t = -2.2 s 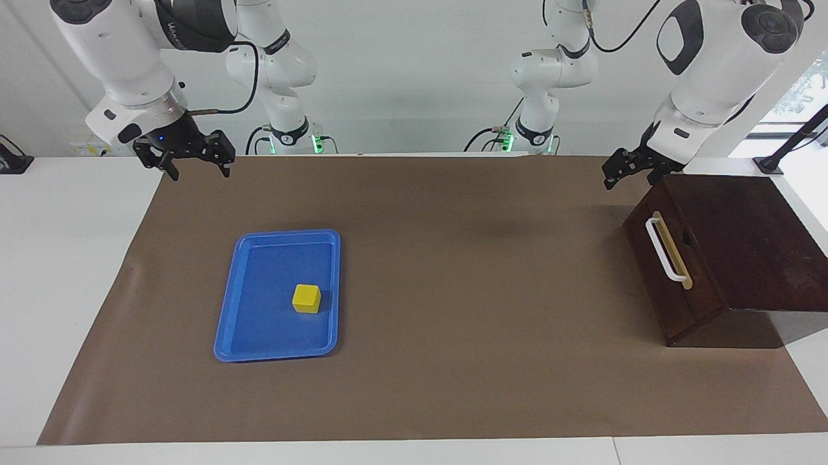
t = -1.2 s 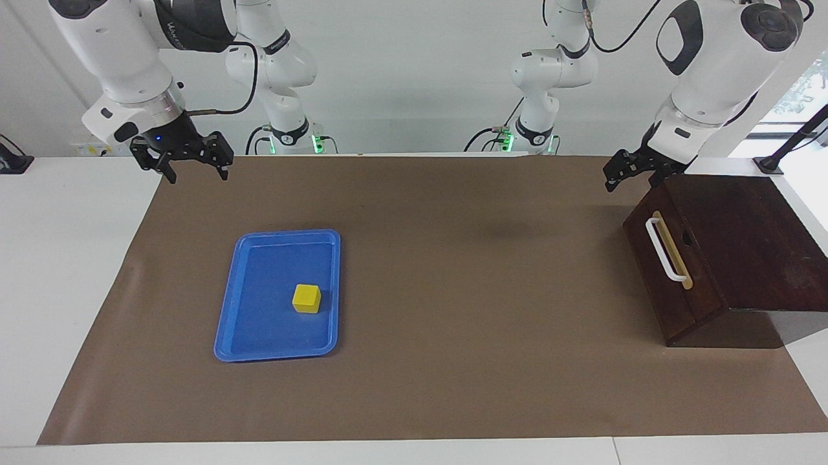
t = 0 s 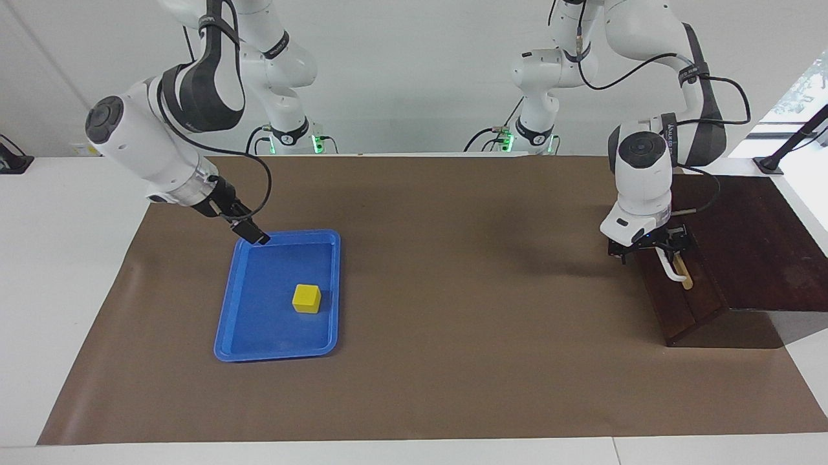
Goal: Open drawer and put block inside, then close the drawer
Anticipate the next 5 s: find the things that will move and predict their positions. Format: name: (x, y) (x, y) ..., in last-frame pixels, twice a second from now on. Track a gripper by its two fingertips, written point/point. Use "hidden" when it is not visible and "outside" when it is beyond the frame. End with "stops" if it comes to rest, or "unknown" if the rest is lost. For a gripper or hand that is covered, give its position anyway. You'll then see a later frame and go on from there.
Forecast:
yellow block: (307, 298) (307, 298) (307, 298) (307, 298) (307, 298) (307, 298) (307, 296) (308, 293) (339, 279) (405, 259) (436, 254)
wooden drawer with white handle: (715, 253) (715, 253) (683, 253) (648, 253) stops
robot's left gripper: (626, 262)/(670, 259) (620, 266)/(662, 262) (571, 269)/(611, 264) (551, 268)/(591, 263) (563, 260)/(604, 252) (569, 228)/(606, 213) (570, 227)/(583, 198) (549, 225)/(541, 191) (528, 241)/(516, 207) (501, 248)/(489, 215) (464, 261)/(450, 229)
robot's right gripper: (249, 216)/(266, 240) (278, 238)/(283, 268) (291, 262)/(290, 295) (294, 274)/(292, 307) (302, 278)/(301, 310) (302, 279)/(300, 310) (304, 286)/(303, 305) (303, 285)/(303, 305) (334, 272)/(337, 292) (394, 251)/(401, 269) (434, 242)/(439, 261)

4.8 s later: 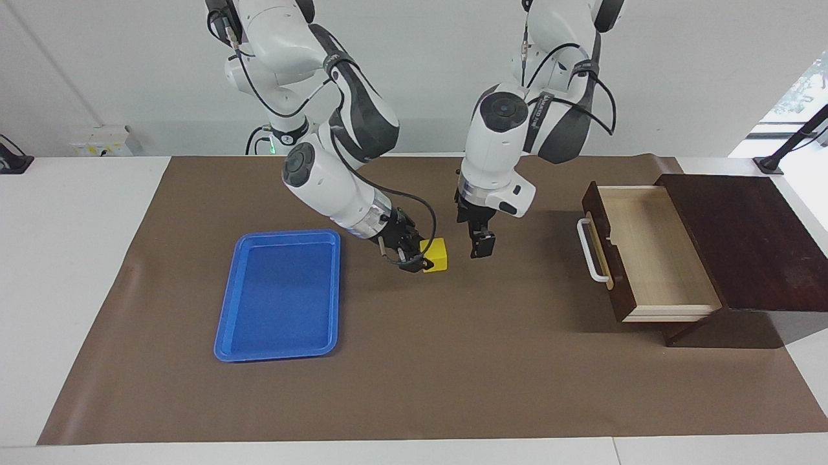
yellow block: (433, 254) (443, 252) (444, 252) (443, 252) (444, 253) (465, 250) (541, 234) (648, 232) (646, 236) (640, 240) (640, 240)
robot's left gripper: (476, 256)/(462, 224) (463, 267)/(447, 235) (459, 268)/(446, 240) (454, 266)/(445, 246) (456, 266)/(447, 248) (489, 260)/(481, 240) (611, 235)/(602, 213) (653, 247)/(647, 227) (651, 250)/(646, 232) (650, 254)/(644, 228) (609, 249)/(609, 216)
robot's right gripper: (423, 247)/(428, 266) (440, 240)/(445, 259) (437, 243)/(442, 262) (436, 244)/(441, 262) (435, 241)/(440, 265) (432, 235)/(440, 268) (383, 238)/(392, 273) (297, 223)/(323, 246) (213, 213)/(255, 219) (181, 170)/(229, 168) (180, 180)/(226, 178)

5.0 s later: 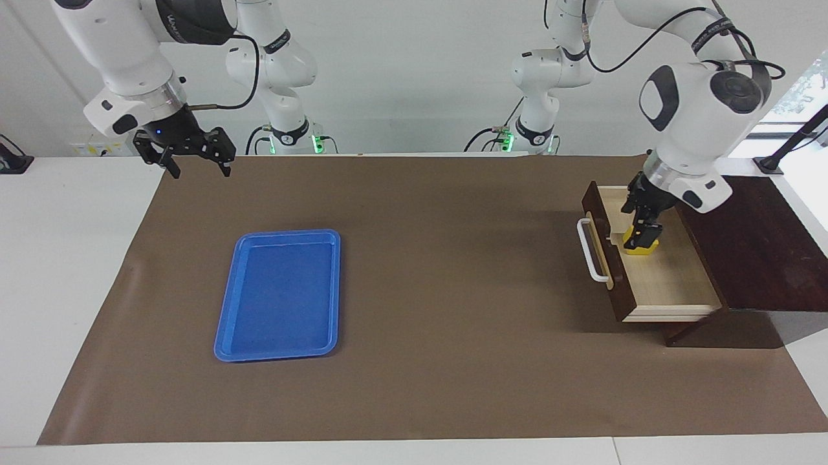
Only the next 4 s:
yellow block: (640, 240) (641, 240) (669, 240) hidden hidden hidden hidden hidden hidden
wooden drawer with white handle: (648, 253) (649, 253) (678, 253) (705, 253) (715, 253) stops
robot's left gripper: (611, 248)/(610, 215) (598, 263)/(597, 230) (654, 261)/(647, 227) (679, 257)/(671, 224) (647, 236)/(657, 204) (601, 193)/(634, 179) (599, 189)/(637, 182) (599, 187)/(640, 183) (601, 181)/(642, 177)

